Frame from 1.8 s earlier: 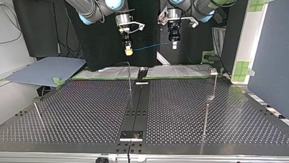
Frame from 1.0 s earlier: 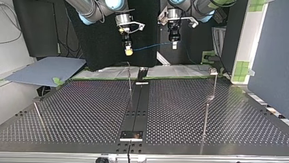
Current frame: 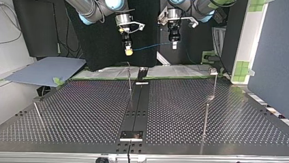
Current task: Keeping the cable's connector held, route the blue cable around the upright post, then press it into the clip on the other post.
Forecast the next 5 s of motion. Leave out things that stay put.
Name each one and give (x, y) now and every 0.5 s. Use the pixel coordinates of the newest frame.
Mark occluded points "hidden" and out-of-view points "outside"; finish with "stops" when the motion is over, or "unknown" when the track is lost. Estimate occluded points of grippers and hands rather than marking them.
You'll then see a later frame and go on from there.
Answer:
blue cable: (169, 44) (169, 44) (169, 43) (169, 43) (170, 43) (170, 43) (173, 43) (177, 45) (179, 56) (182, 64) (185, 72)
robot's left gripper: (174, 47) (174, 47) (174, 47) (174, 47) (174, 47) (176, 47) (177, 46) (181, 47) (185, 58) (194, 67) (198, 77)
robot's right gripper: (129, 52) (129, 52) (129, 52) (130, 48) (130, 47) (130, 47) (132, 49) (139, 60) (138, 71) (140, 79) (139, 83)

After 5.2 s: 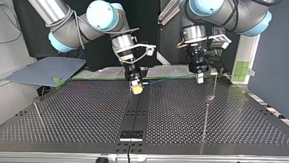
blue cable: (186, 75) (192, 87) (198, 99) (199, 104) (199, 107) (199, 110) (197, 110) (196, 109) (193, 108) (191, 106) (187, 104)
robot's left gripper: (200, 80) (209, 93) (221, 111) (231, 122) (238, 124) (232, 125) (227, 126) (222, 124) (221, 120) (209, 115) (206, 113)
robot's right gripper: (138, 87) (135, 100) (137, 111) (144, 113) (145, 112) (144, 113) (142, 112) (144, 108) (145, 99) (147, 94) (147, 88)

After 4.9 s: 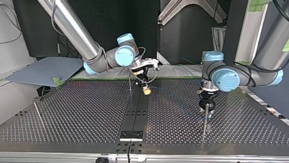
blue cable: (187, 104) (186, 102) (185, 98) (184, 94) (184, 91) (181, 89) stops
robot's right gripper: (147, 89) (146, 83) (145, 77) (144, 71) (142, 64) (135, 54) (125, 53) (123, 54) (122, 55) (119, 56) (115, 58)

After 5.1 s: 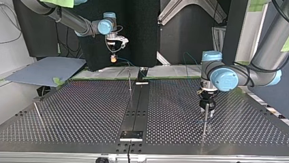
robot's left gripper: (207, 113) (206, 113) (205, 113) (205, 112) (206, 109) (207, 107) (209, 104) (214, 104) (213, 101) (211, 99) (213, 96)
robot's right gripper: (114, 58) (113, 64) (115, 64) (115, 61) stops

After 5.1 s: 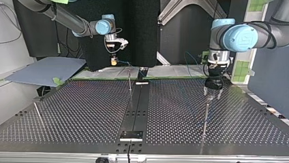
robot's left gripper: (213, 95) (217, 94) (213, 95) (217, 102) (224, 102) (220, 91) (219, 87) (222, 87) (222, 86) (219, 86) (203, 89)

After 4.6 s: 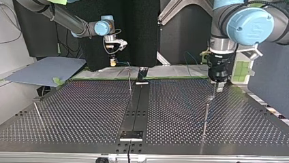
robot's left gripper: (217, 85) (199, 90) (183, 91) (180, 101) (181, 104) (186, 105) (187, 108) (188, 107) (188, 103) (186, 98) (183, 93)

